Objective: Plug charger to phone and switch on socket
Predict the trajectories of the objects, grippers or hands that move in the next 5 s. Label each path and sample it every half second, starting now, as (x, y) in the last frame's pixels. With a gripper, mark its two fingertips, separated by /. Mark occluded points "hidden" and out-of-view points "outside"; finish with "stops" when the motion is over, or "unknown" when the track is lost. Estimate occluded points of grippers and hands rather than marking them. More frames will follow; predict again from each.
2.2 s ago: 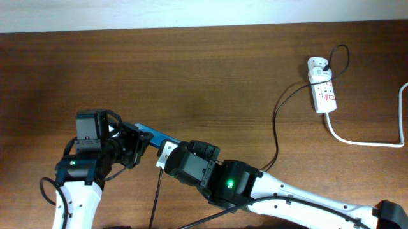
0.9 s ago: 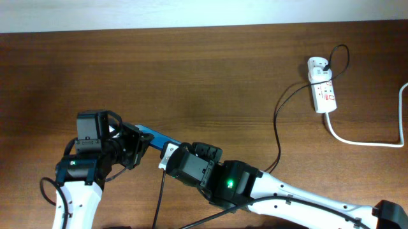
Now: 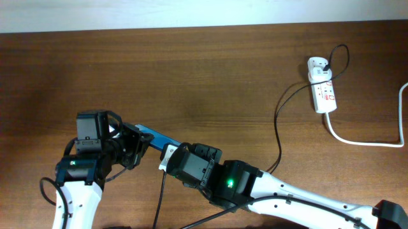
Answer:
blue smartphone: (157, 140) (157, 140) (155, 140) (150, 140) (145, 140) (142, 140) (139, 140) (137, 141) (134, 144) (132, 148) (142, 148)
black charging cable: (276, 127) (276, 127) (277, 127) (281, 128) stops
robot's left gripper: (151, 137)/(152, 137) (151, 137)/(152, 137) (149, 137)/(149, 137) (148, 138)/(148, 137) (141, 135)/(142, 135) (140, 135)/(140, 135) (136, 135)/(136, 135) (134, 136)/(135, 136) (128, 139)/(128, 139) (124, 143)/(124, 143) (138, 144)/(138, 144)
robot's right gripper: (191, 156)/(191, 156) (190, 156)/(190, 156) (186, 156)/(186, 155) (194, 161)/(194, 161) (197, 158)/(231, 162) (198, 159)/(218, 174) (216, 150)/(246, 146) (211, 175)/(220, 154) (203, 181)/(206, 171) (201, 172)/(201, 172) (200, 163)/(200, 163)

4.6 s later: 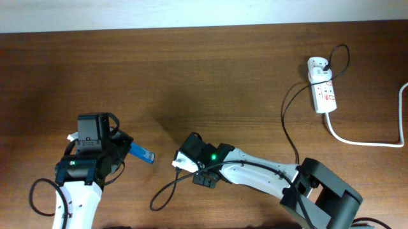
blue smartphone: (132, 148) (143, 148) (149, 148) (149, 148) stops
black charging cable: (285, 130) (282, 130) (279, 128) (275, 127) stops
robot's left gripper: (124, 144)/(124, 143) (139, 144)/(140, 143) stops
robot's right gripper: (201, 173)/(201, 172) (199, 162)/(199, 162) (188, 169)/(188, 169) (183, 167)/(183, 167) (178, 167)/(178, 166) (177, 166)/(177, 166) (178, 167)/(178, 166) (179, 165)/(179, 165) (177, 171)/(177, 171) stops

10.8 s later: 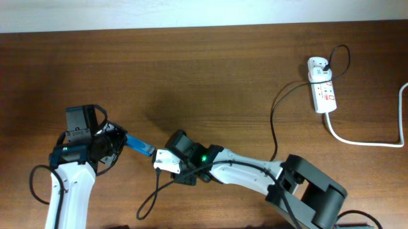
blue smartphone: (133, 142) (132, 144) (133, 144) (133, 145) (134, 145) (137, 146) (146, 146) stops
robot's left gripper: (124, 138)/(124, 137) (125, 141)/(125, 140) (125, 141)/(125, 140) (125, 141)/(125, 140) (125, 142)/(125, 142) (129, 142)/(129, 142) (142, 140)/(142, 140) (143, 143)/(144, 143) stops
robot's right gripper: (172, 174)/(173, 165) (174, 159)/(174, 158) (177, 149)/(181, 138) (180, 155)/(183, 144) (179, 149)/(179, 149) (187, 143)/(188, 143) (203, 157)/(203, 156) (198, 164)/(198, 164) (187, 154)/(187, 154) (184, 157)/(184, 157) (181, 157)/(181, 157)

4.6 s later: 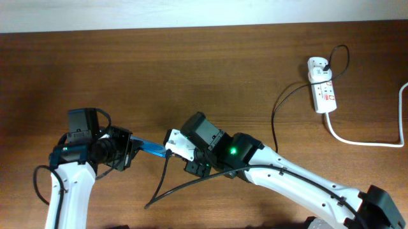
blue smartphone: (147, 146) (146, 146) (143, 146) (143, 145) (144, 140) (150, 142) (156, 146) (161, 144) (168, 132) (171, 121) (170, 119)
robot's left gripper: (141, 144)/(141, 144) (141, 144)/(141, 144) (138, 144)/(138, 144) (138, 142)/(138, 142) (139, 138)/(139, 137) (143, 140)/(144, 139) (153, 143)/(153, 143) (158, 140)/(158, 140) (164, 125)/(164, 124) (171, 114)/(171, 114) (168, 113)/(168, 112)
robot's right gripper: (184, 158)/(184, 157) (181, 157)/(181, 157) (175, 157)/(175, 157) (171, 154)/(171, 153) (171, 151)/(171, 150) (176, 156)/(177, 155) (174, 168)/(178, 157) (191, 181)/(200, 160) (202, 156)/(227, 140) (199, 161)/(211, 152) (189, 160)/(195, 151)

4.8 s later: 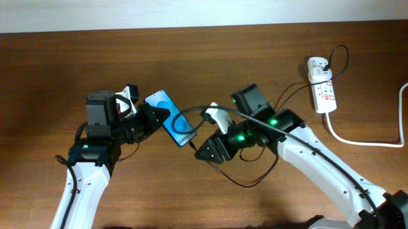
blue smartphone: (170, 118) (169, 119) (171, 119) (172, 119) (171, 122) (168, 127) (179, 132) (182, 130) (186, 128) (189, 130) (189, 130)
robot's left gripper: (168, 112)/(169, 112) (167, 114)/(167, 113) (170, 114)/(170, 114) (171, 114)/(171, 114) (170, 114)/(171, 114) (160, 121)/(160, 121) (181, 130)/(182, 130) (183, 120)/(184, 120) (184, 123)/(185, 123) (190, 125)/(191, 124) (186, 127)/(193, 125)
robot's right gripper: (197, 156)/(206, 146) (191, 153)/(191, 152) (191, 152)/(191, 152) (189, 154)/(191, 152) (184, 152)/(192, 145) (191, 147)/(208, 130) (228, 161)/(252, 137) (239, 175)/(264, 153) (225, 165)/(250, 148) (228, 162)/(255, 145) (229, 163)/(256, 146)

